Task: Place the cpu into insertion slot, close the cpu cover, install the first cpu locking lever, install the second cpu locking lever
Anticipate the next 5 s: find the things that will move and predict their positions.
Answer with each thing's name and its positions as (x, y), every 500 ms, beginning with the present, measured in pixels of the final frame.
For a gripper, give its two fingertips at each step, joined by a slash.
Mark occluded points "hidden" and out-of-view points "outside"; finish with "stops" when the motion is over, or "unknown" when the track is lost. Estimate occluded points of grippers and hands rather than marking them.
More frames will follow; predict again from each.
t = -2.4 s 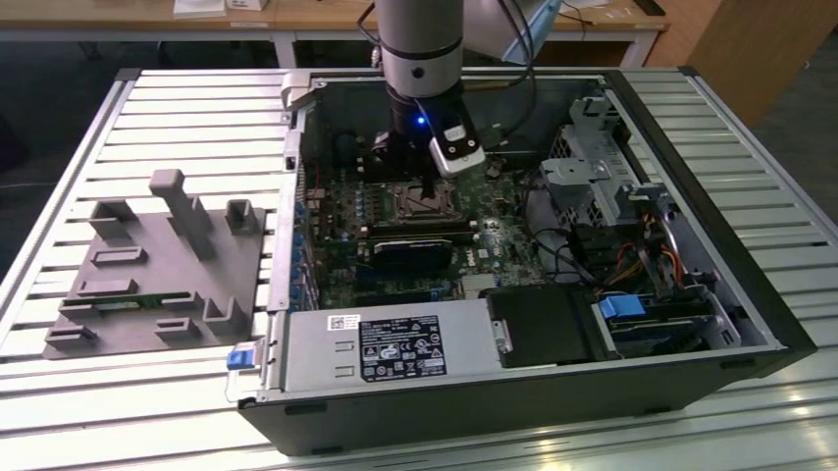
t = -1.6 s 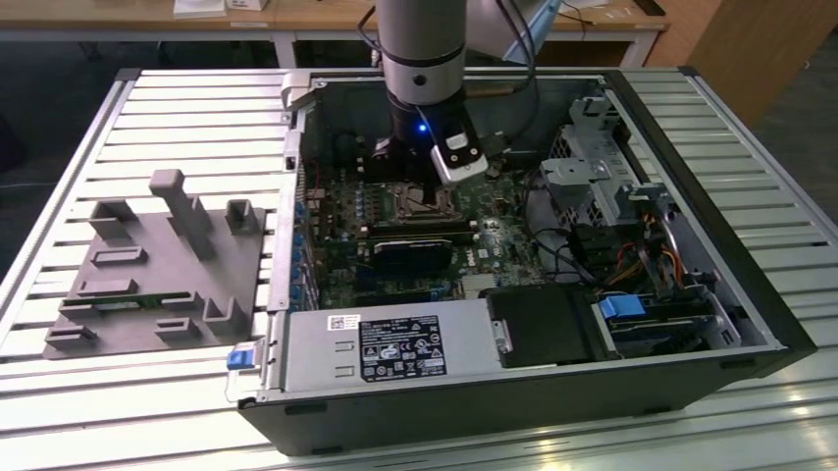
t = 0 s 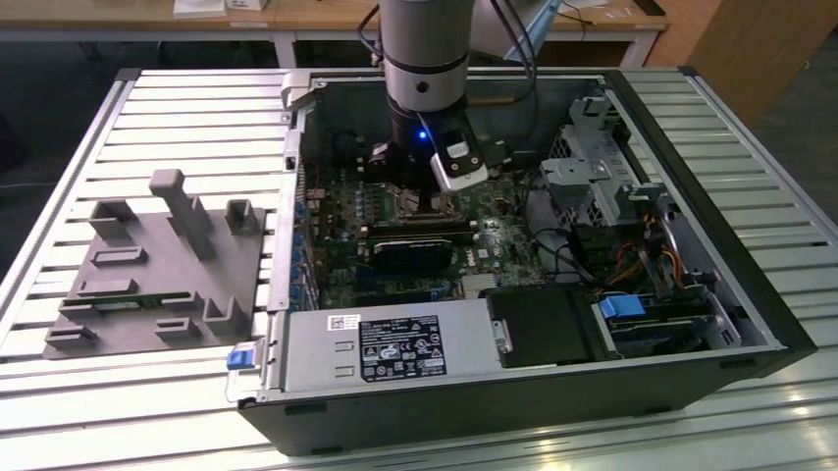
gripper: (427, 212)/(426, 212) (427, 212)/(426, 212) (425, 213)/(424, 213) (420, 213)/(419, 213) (419, 218)/(418, 218) (416, 219)/(416, 219) (414, 218)/(413, 218) (411, 218)/(410, 218) stops

